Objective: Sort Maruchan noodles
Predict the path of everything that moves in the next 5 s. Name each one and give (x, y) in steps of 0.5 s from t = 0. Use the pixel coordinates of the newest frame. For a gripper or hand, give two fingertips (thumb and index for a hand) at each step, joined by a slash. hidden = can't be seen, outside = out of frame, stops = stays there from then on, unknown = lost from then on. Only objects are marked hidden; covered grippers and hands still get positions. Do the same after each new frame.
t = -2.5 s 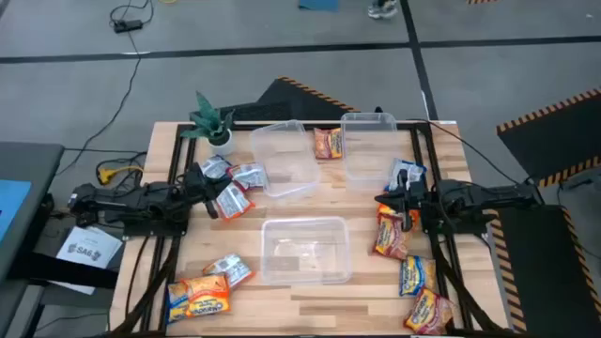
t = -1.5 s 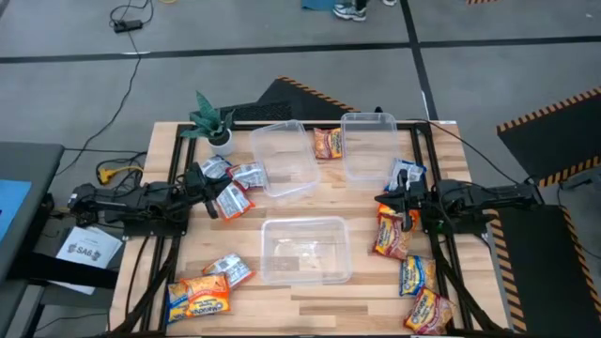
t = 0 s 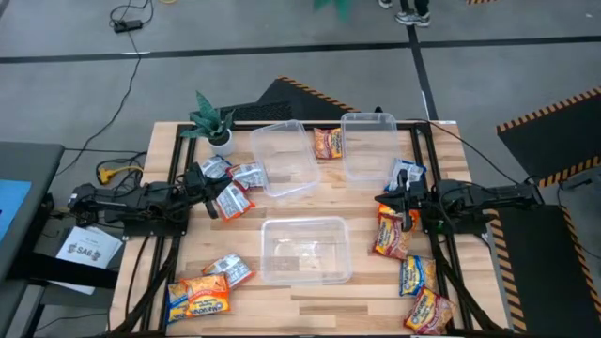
red Maruchan noodle packet: (392, 237) (392, 237) (392, 237) (392, 237) (392, 237) (392, 238) (389, 190) (386, 142) (365, 160) stops
robot's left gripper: (232, 180)/(232, 180) (232, 180)/(232, 180) (232, 180)/(232, 180) (232, 180)/(232, 180) (232, 180)/(232, 180) (232, 180)/(232, 180) (232, 180)/(232, 180) (232, 180)/(232, 180) (232, 180)/(232, 180) (227, 173)/(227, 173) (221, 174)/(227, 176)
robot's right gripper: (374, 200)/(374, 198) (375, 199)/(375, 197) (404, 167)/(402, 166) (410, 233)/(420, 226) (399, 235)/(414, 235) (394, 233)/(407, 234) (387, 226)/(387, 226) (393, 135)/(393, 135) (376, 135)/(383, 134) (372, 153)/(377, 148) (372, 152)/(379, 146)

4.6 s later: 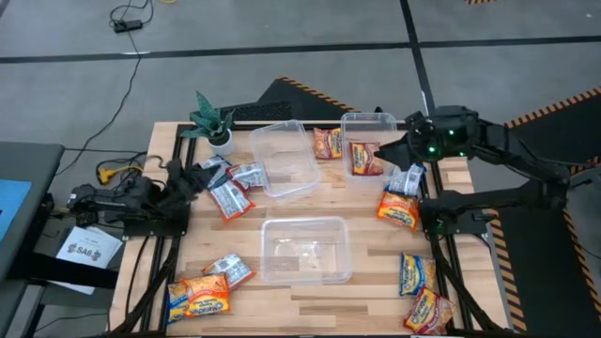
red and white Maruchan noodle packet: (247, 177) (247, 177) (246, 177) (242, 177) (238, 177) (233, 160) (257, 134) (318, 132) (351, 135) (355, 146) (358, 159)
robot's left gripper: (220, 165)/(220, 165) (220, 178)/(228, 181) (235, 172)/(246, 179) (237, 172)/(246, 181) (237, 178)/(237, 178) (220, 164)/(220, 164) (241, 126)/(241, 126) (319, 134)/(319, 134) (340, 131)/(340, 131) (358, 133)/(365, 141) (343, 123)/(350, 132)
robot's right gripper: (373, 155)/(379, 150) (372, 152)/(379, 147) (369, 153)/(377, 148) (366, 154)/(374, 149) (366, 154)/(374, 149) (366, 154)/(373, 148) (361, 144)/(367, 139) (364, 120)/(363, 115) stops

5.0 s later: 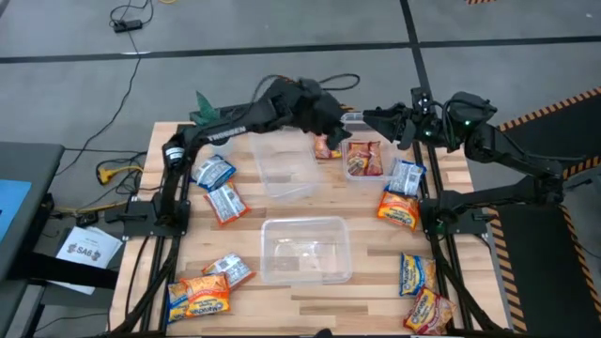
clear plastic container: (285, 159) (285, 159) (285, 159) (285, 159) (282, 156) (277, 151) (260, 156) stops
human hand: outside outside outside outside (347, 336)/(356, 312) (338, 335)/(346, 312) (334, 336)/(342, 314) (334, 336)/(343, 319) (335, 336)/(344, 326) (334, 336)/(344, 327) outside
robot's left gripper: (343, 123)/(350, 132) (286, 93)/(293, 101) (240, 118)/(244, 126) (232, 123)/(235, 132) stops
robot's right gripper: (363, 119)/(363, 113) (354, 123)/(357, 118) (318, 138)/(327, 135) (318, 132)/(327, 121) (324, 145)/(326, 131) (320, 145)/(322, 132) (313, 147)/(314, 133) (317, 143)/(321, 131) (319, 158)/(322, 145) (320, 156)/(323, 143) (324, 154)/(324, 153)

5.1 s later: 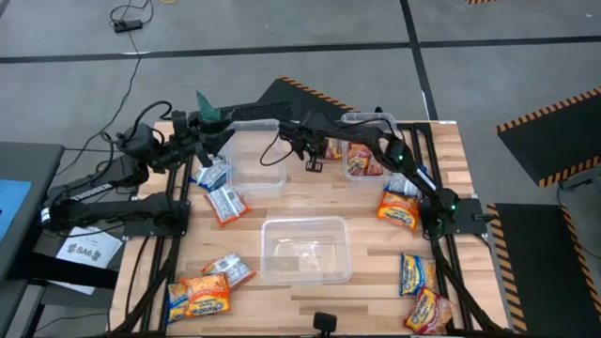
red Maruchan noodle packet: (328, 144) (318, 132) (336, 140) (354, 148) (368, 154) stops
orange and white Maruchan noodle packet: (226, 204) (226, 204) (226, 204) (226, 204) (226, 204) (226, 204) (226, 204) (227, 204) (230, 205) (230, 214) (227, 224)
robot's left gripper: (231, 120)/(234, 129) (231, 120)/(234, 129) (231, 120)/(234, 129) (231, 120)/(234, 129) (231, 120)/(234, 129) (237, 135)/(239, 144) (199, 196)/(208, 203) (212, 200)/(222, 206) (219, 201)/(228, 209) (221, 214)/(222, 215) (212, 224)/(212, 224)
robot's right gripper: (324, 153)/(324, 153) (313, 133)/(313, 133) (359, 123)/(360, 123) (375, 136)/(376, 135) (372, 137)/(381, 129) (349, 131)/(354, 122) stops

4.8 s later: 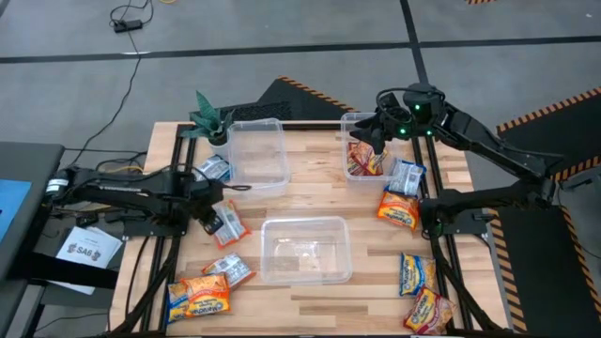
orange and white Maruchan noodle packet: (227, 224) (227, 224) (227, 224) (228, 225) (231, 226) (224, 230) (227, 222) (241, 199) (255, 177) (257, 173) (257, 173)
robot's left gripper: (215, 222)/(215, 222) (218, 219)/(219, 219) (215, 225)/(221, 232) (215, 215)/(225, 224) (217, 219)/(225, 227) (218, 226)/(218, 226) (221, 212)/(221, 212) (248, 151)/(248, 151) (251, 146)/(255, 153) (251, 112)/(256, 122) (249, 115)/(252, 125)
robot's right gripper: (349, 134)/(354, 125) (349, 134)/(354, 125) (349, 134)/(354, 125) (349, 134)/(354, 125) (349, 134)/(354, 125) (349, 134)/(354, 125) (349, 134)/(354, 125) (349, 134)/(354, 125) (350, 132)/(355, 123) (399, 205)/(407, 194) (395, 208)/(409, 203)

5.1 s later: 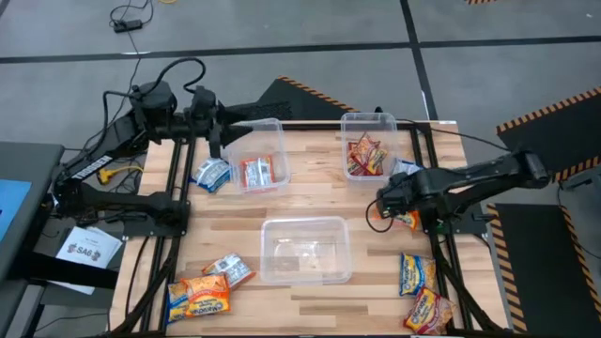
orange Maruchan noodle packet: (398, 210) (384, 205) (369, 199) (355, 193) (271, 161) (260, 166) (269, 170) stops
robot's left gripper: (250, 117)/(252, 128) (251, 123)/(252, 134) (251, 122)/(252, 131) (250, 118)/(253, 128) (251, 112)/(252, 122) (251, 111)/(252, 120) (251, 112)/(252, 122) (261, 136)/(258, 148) (253, 149)/(252, 158) (195, 182)/(206, 189) (204, 176)/(212, 186)
robot's right gripper: (393, 209)/(408, 204) (392, 213)/(406, 206) (395, 214)/(395, 214) (358, 196)/(358, 196) (277, 163)/(277, 163) (261, 152)/(264, 149) (295, 158)/(299, 150) (357, 167)/(362, 156) (361, 163)/(367, 153) (353, 168)/(360, 158) (350, 171)/(357, 160)

